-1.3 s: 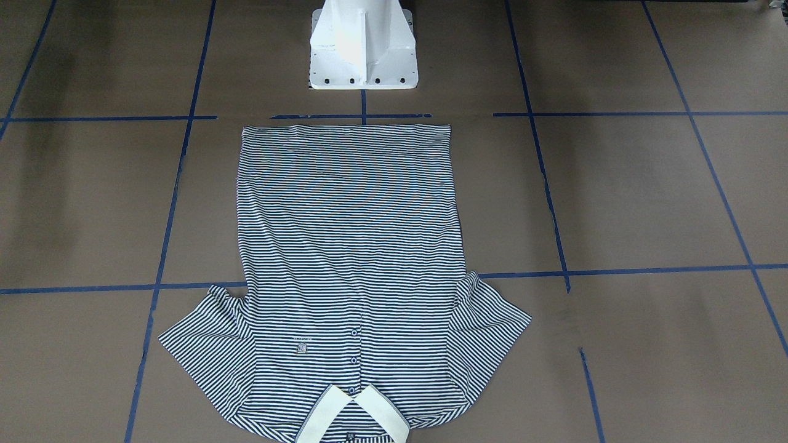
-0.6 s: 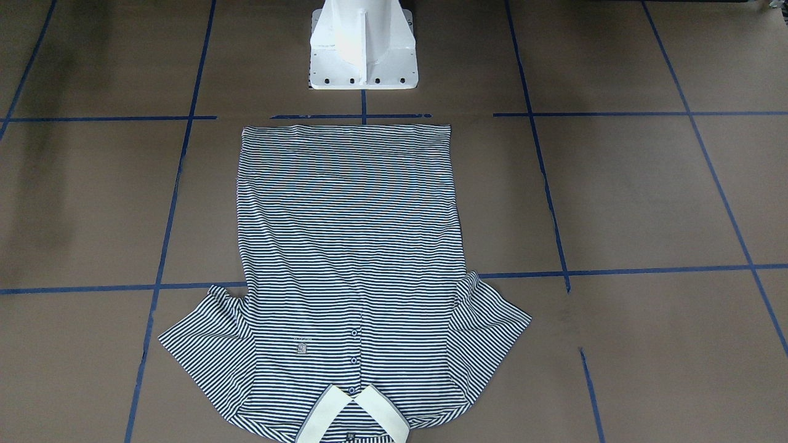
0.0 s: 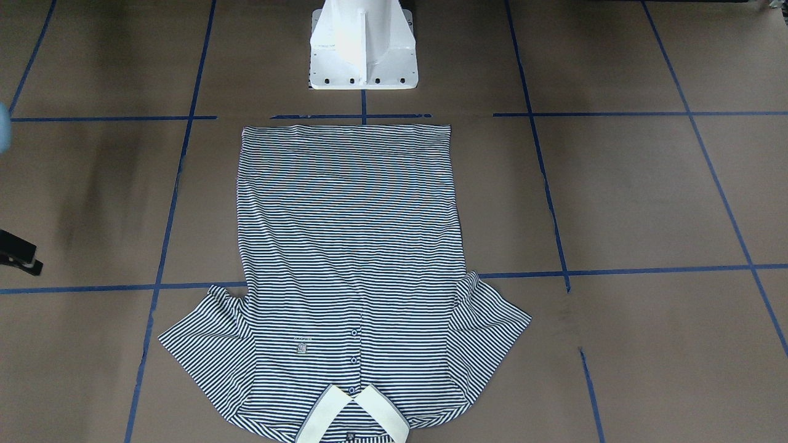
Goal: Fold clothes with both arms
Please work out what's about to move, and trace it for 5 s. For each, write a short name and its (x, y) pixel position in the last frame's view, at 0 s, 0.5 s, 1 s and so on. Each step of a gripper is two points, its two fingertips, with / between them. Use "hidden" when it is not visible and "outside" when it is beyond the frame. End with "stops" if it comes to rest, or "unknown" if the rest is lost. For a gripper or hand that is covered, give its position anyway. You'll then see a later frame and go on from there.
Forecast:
robot's left gripper: outside outside outside outside outside outside outside outside outside outside/(779, 155) (737, 214)/(690, 194)
robot's right gripper: (33, 265)/outside (126, 350)/(77, 348) (177, 369)/(134, 359) (178, 364)/(139, 354) (186, 355)/(151, 347) (186, 350)/(164, 345) (185, 344)/(184, 343) (246, 343)/(245, 343) (290, 356)/(289, 355) (307, 360)/(283, 354) (305, 338)/(257, 329)

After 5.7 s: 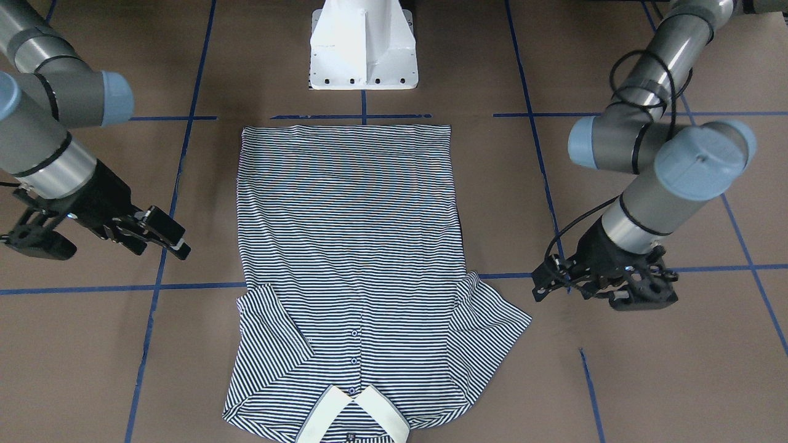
robot's left gripper: (582, 300)/(536, 301) (549, 331)/(511, 338) (541, 331)/(509, 337) (535, 327)/(508, 332) (523, 328)/(512, 329) (500, 323)/(499, 324) (448, 332)/(447, 332) (431, 340)/(430, 340) (427, 311)/(397, 314) (433, 231)/(401, 226) (446, 203)/(413, 194)
robot's right gripper: (188, 256)/(147, 252) (159, 230)/(119, 230) (163, 231)/(123, 231) (166, 234)/(126, 232) (166, 234)/(127, 233) (167, 235)/(127, 233) (166, 236)/(126, 235) (167, 236)/(127, 234) (192, 232)/(153, 231) (269, 193)/(233, 186) (290, 161)/(258, 150)

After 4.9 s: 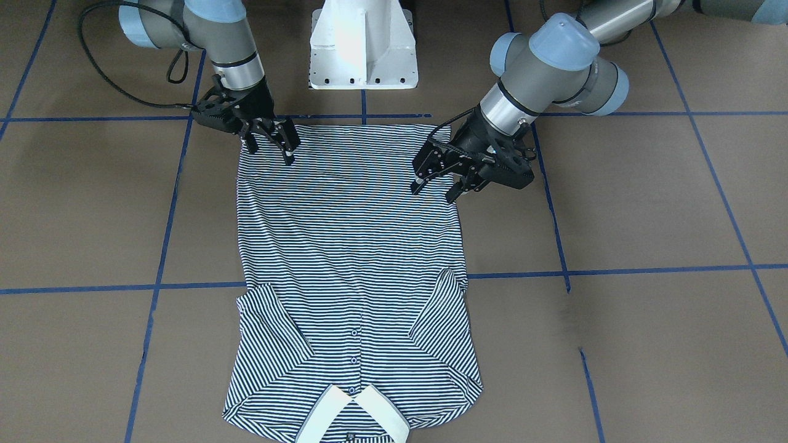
robot's left gripper: (445, 203)/(412, 194) (449, 204)/(417, 195) (451, 206)/(419, 198) (453, 207)/(419, 199) (453, 207)/(419, 199) (444, 190)/(413, 187) (455, 145)/(429, 147) (454, 136)/(430, 139) (455, 137)/(435, 139) (444, 137)/(444, 137) (441, 114)/(441, 114)
robot's right gripper: (290, 164)/(257, 154) (284, 149)/(255, 135) (270, 144)/(244, 129) (256, 144)/(237, 131) (249, 137)/(248, 136) (251, 125)/(251, 124) (251, 122)/(251, 122) (251, 122)/(251, 122) (252, 122)/(251, 122) (254, 121)/(253, 121) (256, 116)/(255, 116)

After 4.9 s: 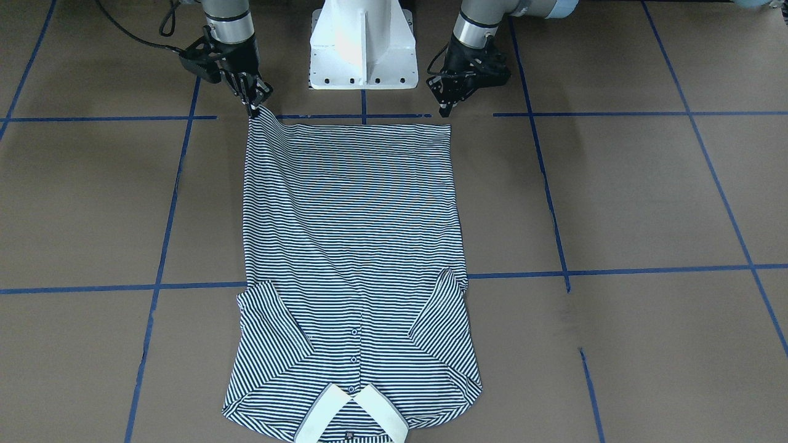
striped polo shirt: (352, 288) (352, 288) (352, 288) (352, 288) (352, 288) (352, 288) (352, 288) (352, 288) (352, 275) (352, 252) (354, 281)
robot's left gripper: (442, 120)/(442, 120) (441, 106)/(438, 106) (453, 120)/(437, 122) (455, 125)/(439, 127) (452, 127)/(436, 130) (453, 130)/(436, 133) (448, 133)/(442, 134) (437, 128)/(437, 128) (438, 102)/(438, 102) (442, 83)/(442, 83) (444, 149)/(444, 149)
robot's right gripper: (256, 117)/(255, 117) (254, 115)/(254, 115) (253, 116)/(253, 116) (253, 116)/(253, 116) (253, 117)/(253, 116) (254, 117)/(253, 117) (254, 117)/(254, 117) (254, 117)/(254, 117) (256, 110)/(256, 110) (247, 92)/(246, 92) (252, 137)/(251, 136)

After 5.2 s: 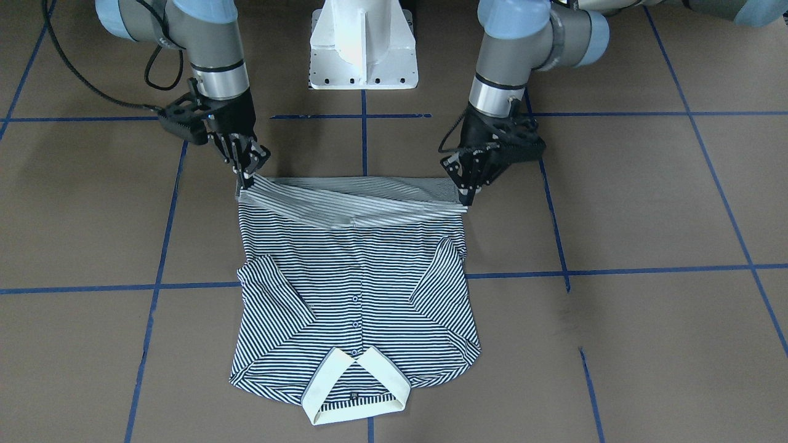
striped polo shirt: (355, 294) (356, 305) (356, 308) (356, 311) (356, 311) (356, 311) (356, 311) (356, 311) (356, 311) (356, 311) (347, 294)
robot's left gripper: (462, 203)/(462, 203) (495, 279)/(495, 279) (501, 322)/(500, 322) (500, 341)/(500, 341) (493, 343)/(492, 343) (495, 338)/(480, 341) (492, 328)/(476, 329) (491, 323)/(475, 324) (487, 319)/(471, 320) stops
robot's right gripper: (249, 182)/(248, 182) (221, 273)/(220, 273) (236, 328)/(235, 327) (227, 351)/(226, 351) (225, 355)/(224, 355) (234, 359)/(223, 351) (248, 334)/(220, 316) (259, 284)/(232, 266) (261, 252)/(237, 236) (258, 240)/(236, 224) (251, 233)/(246, 230)

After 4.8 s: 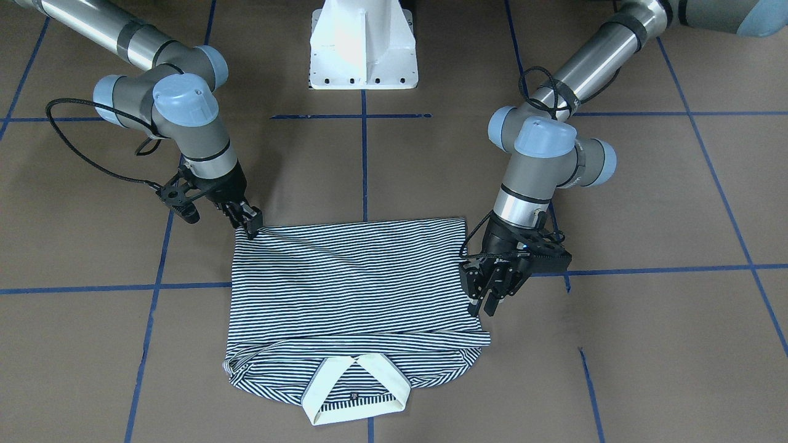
striped polo shirt: (356, 311) (337, 272) (318, 233) (306, 200) (300, 175) (300, 175) (300, 175) (300, 175) (300, 175) (303, 175) (310, 177)
robot's left gripper: (486, 319)/(470, 319) (486, 319)/(470, 319) (456, 298)/(440, 297) (416, 247)/(400, 242) (430, 207)/(414, 206) (438, 196)/(422, 199) (436, 173)/(414, 178) (432, 166)/(410, 170) (434, 172)/(413, 176) (434, 175)/(415, 178) (428, 178)/(424, 179)
robot's right gripper: (255, 238)/(239, 226) (248, 226)/(247, 226) (252, 142)/(251, 142) (272, 60)/(269, 59) (263, 92)/(242, 82) (242, 137)/(214, 123) (243, 148)/(214, 134) stops

